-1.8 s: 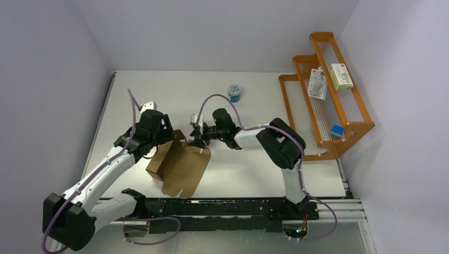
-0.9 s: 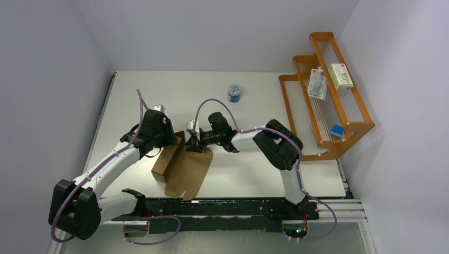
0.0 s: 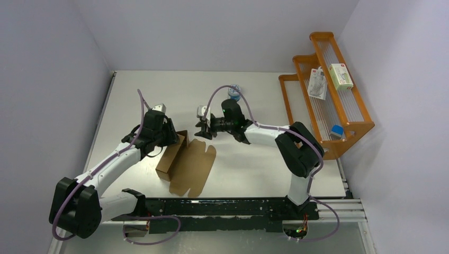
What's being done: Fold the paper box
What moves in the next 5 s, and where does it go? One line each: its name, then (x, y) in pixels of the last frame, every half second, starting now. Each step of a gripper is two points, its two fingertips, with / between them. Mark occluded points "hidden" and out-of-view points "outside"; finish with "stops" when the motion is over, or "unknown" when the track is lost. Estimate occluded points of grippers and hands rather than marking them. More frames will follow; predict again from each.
brown cardboard box: (185, 164) (187, 164) (185, 166) (184, 168) (187, 171) (191, 168) (190, 161) (192, 159) (194, 160) (192, 164) (191, 165)
robot's left gripper: (171, 139)/(178, 137) (172, 139)/(179, 137) (174, 140)/(182, 137) (171, 141)/(180, 137) (174, 143)/(183, 140) (176, 143)/(185, 139) (174, 136)/(184, 132) (180, 140)/(189, 136) stops
robot's right gripper: (194, 135)/(195, 127) (188, 140)/(188, 131) (185, 146)/(185, 138) (186, 150)/(185, 142) (184, 150)/(184, 145) (185, 146)/(186, 144) (190, 138)/(191, 137) (193, 137)/(194, 136) (189, 139)/(192, 136) (184, 144)/(190, 137) (189, 140)/(192, 137)

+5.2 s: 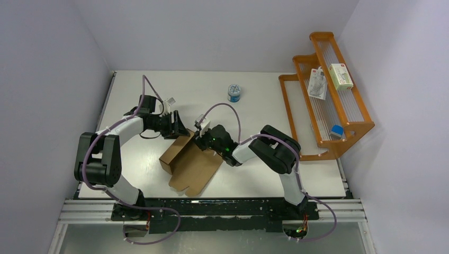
brown cardboard box: (191, 163) (192, 162) (194, 162) (194, 162) (194, 162) (194, 161) (192, 158) (193, 155) (200, 149) (203, 140) (212, 139)
robot's left gripper: (183, 138)/(190, 135) (184, 137)/(191, 135) (170, 123)/(183, 122) (172, 131)/(190, 136) (171, 137)/(189, 142) (173, 143)/(189, 147) (171, 143)/(182, 144) (173, 144)/(183, 143) (178, 147)/(189, 145) stops
robot's right gripper: (191, 138)/(192, 137) (192, 136)/(194, 135) (192, 138)/(201, 131) (211, 137)/(225, 132) (215, 146)/(228, 143) (216, 149)/(229, 148) (217, 148)/(230, 147) (215, 147)/(225, 147) (215, 133)/(216, 133) (214, 121)/(215, 120) (211, 112)/(214, 111)

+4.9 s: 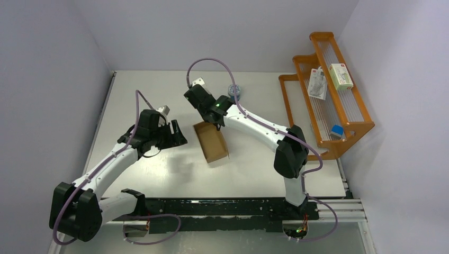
brown cardboard box: (212, 139) (215, 137) (215, 137) (215, 137) (209, 138) (201, 140) stops
robot's left gripper: (175, 144)/(187, 141) (188, 156)/(196, 154) (195, 159)/(203, 158) (197, 157)/(204, 156) (200, 157)/(207, 157) (201, 161)/(208, 160) (194, 160)/(204, 159) (171, 141)/(186, 140) (151, 127)/(168, 125) (151, 125)/(167, 125) (154, 121)/(169, 125)
robot's right gripper: (212, 113)/(213, 112) (214, 118)/(222, 113) (241, 113)/(252, 111) (235, 139)/(243, 137) (222, 143)/(230, 140) (214, 136)/(222, 133) (217, 122)/(227, 117) (237, 130)/(249, 126) (225, 144)/(236, 137) (222, 144)/(230, 137) (220, 141)/(224, 137)

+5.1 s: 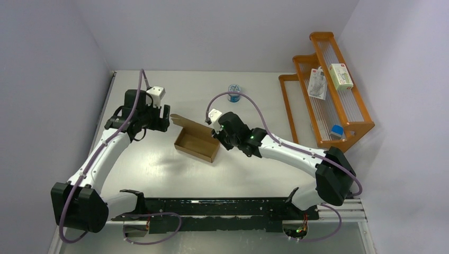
brown cardboard box: (199, 139) (200, 138) (202, 137) (203, 136) (203, 136) (203, 134) (204, 132) (206, 133) (211, 134) (213, 135) (217, 138)
robot's left gripper: (153, 120)/(169, 124) (165, 110)/(178, 121) (176, 111)/(184, 124) (177, 113)/(182, 125) (178, 116)/(182, 125) (181, 121)/(181, 122) (183, 121)/(183, 122) (185, 126)/(186, 126) (190, 129)/(191, 129) (195, 133)/(197, 133) (195, 137)/(197, 137)
robot's right gripper: (221, 140)/(223, 138) (226, 136)/(226, 136) (228, 134)/(228, 134) (229, 133)/(229, 133) (228, 133)/(229, 133) (228, 133)/(228, 133) (230, 128)/(230, 128) (228, 128)/(229, 128) (229, 127)/(229, 127) (232, 134)/(233, 134) (223, 131)/(235, 128)

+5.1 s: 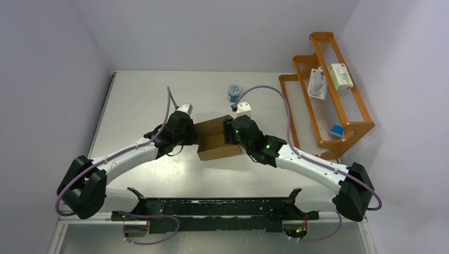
brown cardboard box: (217, 138) (213, 139) (207, 139) (206, 145) (206, 147) (206, 148) (206, 149) (206, 151) (206, 157) (205, 162) (203, 165)
robot's left gripper: (196, 137)/(197, 137) (192, 134)/(193, 134) (187, 134)/(188, 134) (184, 140)/(187, 140) (179, 145)/(189, 145) (167, 145)/(182, 144) (172, 129)/(189, 129) (179, 134)/(192, 135) (176, 148)/(187, 148) (171, 144)/(185, 142) (173, 157)/(185, 155)
robot's right gripper: (224, 131)/(236, 128) (223, 137)/(237, 133) (220, 124)/(236, 118) (214, 127)/(228, 121) (219, 139)/(231, 134) (219, 140)/(231, 134) (218, 141)/(230, 135) (217, 143)/(229, 137) (217, 143)/(229, 137) (210, 141)/(221, 132) (206, 168)/(215, 157)

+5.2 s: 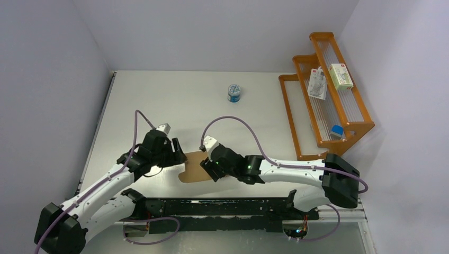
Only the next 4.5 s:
brown cardboard box: (202, 166) (203, 163) (206, 156) (209, 148) (210, 146) (210, 147) (211, 145) (210, 143) (207, 141) (211, 130)
robot's left gripper: (174, 160)/(186, 158) (179, 163)/(189, 160) (183, 146)/(192, 144) (186, 140)/(196, 138) (170, 138)/(183, 135) (163, 148)/(177, 142) (160, 146)/(174, 140) (159, 145)/(173, 139) (156, 142)/(170, 135) (157, 141)/(170, 135)
robot's right gripper: (208, 170)/(217, 160) (205, 168)/(215, 158) (211, 144)/(222, 137) (219, 147)/(230, 140) (202, 159)/(209, 146) (206, 164)/(209, 152) (208, 162)/(210, 152) (210, 148)/(210, 148) (207, 140)/(207, 140) (213, 126)/(213, 126)

